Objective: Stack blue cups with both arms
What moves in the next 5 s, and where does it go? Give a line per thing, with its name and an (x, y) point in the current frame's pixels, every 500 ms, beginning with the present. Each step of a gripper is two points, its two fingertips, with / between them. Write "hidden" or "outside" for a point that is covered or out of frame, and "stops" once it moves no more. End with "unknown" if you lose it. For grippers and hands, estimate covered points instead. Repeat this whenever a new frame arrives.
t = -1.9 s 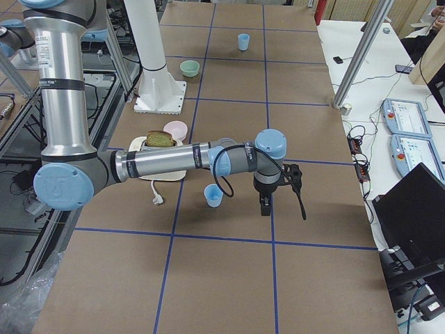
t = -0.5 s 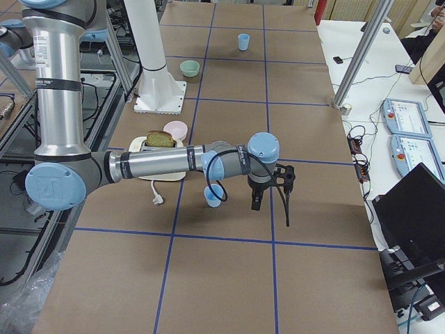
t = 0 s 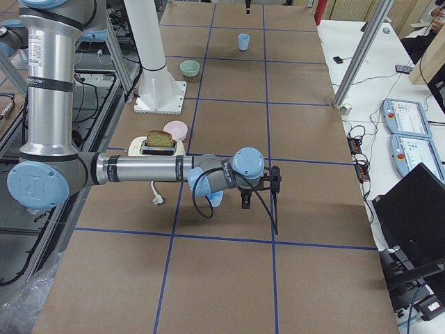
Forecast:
robot's left gripper: (247, 9)/(247, 13) (244, 15)/(245, 20) (243, 21)/(244, 26) (246, 22)/(247, 27) (247, 24)/(247, 29) (245, 28)/(245, 33) (244, 30)/(244, 34) (244, 30)/(244, 35) (243, 31)/(244, 35) (242, 33)/(243, 37) (243, 35)/(243, 37)
robot's right gripper: (247, 178)/(246, 201) (234, 188)/(237, 211) (219, 195)/(223, 217) (218, 193)/(223, 213) (218, 188)/(224, 208) (217, 185)/(224, 204) (216, 185)/(223, 203) (215, 188)/(221, 203) (214, 189)/(221, 204) (214, 191)/(221, 204) (216, 194)/(219, 202)

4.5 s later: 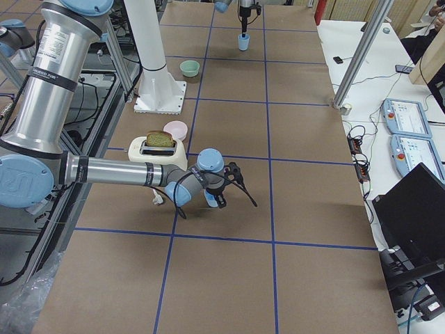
light blue cup: (213, 196) (214, 196) (214, 196) (215, 195) (220, 192) (230, 186) (243, 173) (257, 153) (258, 133) (256, 114) (255, 96)
light blue cup: (243, 42) (243, 42) (243, 42) (244, 41) (247, 42) (253, 43) (256, 49) (257, 61) (254, 71) (251, 80) (248, 88)
robot's left gripper: (242, 33)/(243, 37) (243, 35)/(243, 37) (243, 36)/(243, 37) (243, 36)/(243, 36) (244, 35)/(244, 36) (251, 37)/(251, 37) (255, 42)/(255, 42) (254, 55)/(255, 55) (254, 68)/(254, 68) (251, 76)/(251, 76) (245, 82)/(245, 82)
robot's right gripper: (214, 191)/(221, 204) (216, 194)/(219, 202) (218, 198)/(219, 201) (219, 199)/(219, 200) (221, 199)/(221, 200) (233, 193)/(233, 193) (249, 179)/(249, 179) (263, 157)/(264, 157) (267, 129)/(267, 130) (263, 110)/(263, 110) (259, 98)/(259, 99)

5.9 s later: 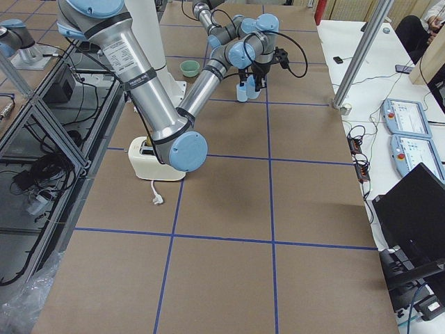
light blue cup: (253, 87) (251, 83) (249, 79) (247, 76) (245, 75) (244, 76) (243, 77) (242, 79) stops
robot's left gripper: (241, 86)/(241, 86) (240, 86)/(241, 86) (241, 84)/(243, 88) (243, 75)/(246, 81) (248, 60)/(250, 67) (252, 48)/(252, 55) stops
robot's right gripper: (257, 90)/(257, 91) (255, 86)/(255, 87) (253, 82)/(253, 83) (250, 78)/(250, 78) (248, 75)/(248, 76) (247, 77)/(248, 78) (245, 79)/(245, 80) stops

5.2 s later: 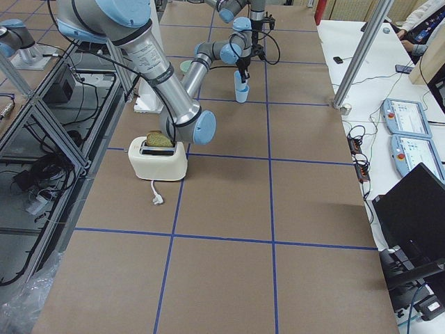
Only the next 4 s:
light blue cup: (241, 81) (241, 85) (241, 89) stops
robot's left gripper: (253, 47)/(253, 54) (253, 47)/(253, 54) (255, 44)/(255, 51) (262, 34)/(262, 41) (269, 14)/(266, 20) outside/(265, 1) outside outside outside
robot's right gripper: (243, 82)/(243, 82) (242, 79)/(245, 85) (247, 74)/(253, 86) (271, 81)/(275, 94) (289, 104)/(295, 118) (291, 131)/(298, 148) (282, 168)/(290, 189) (255, 211)/(259, 236) (237, 223)/(238, 250)

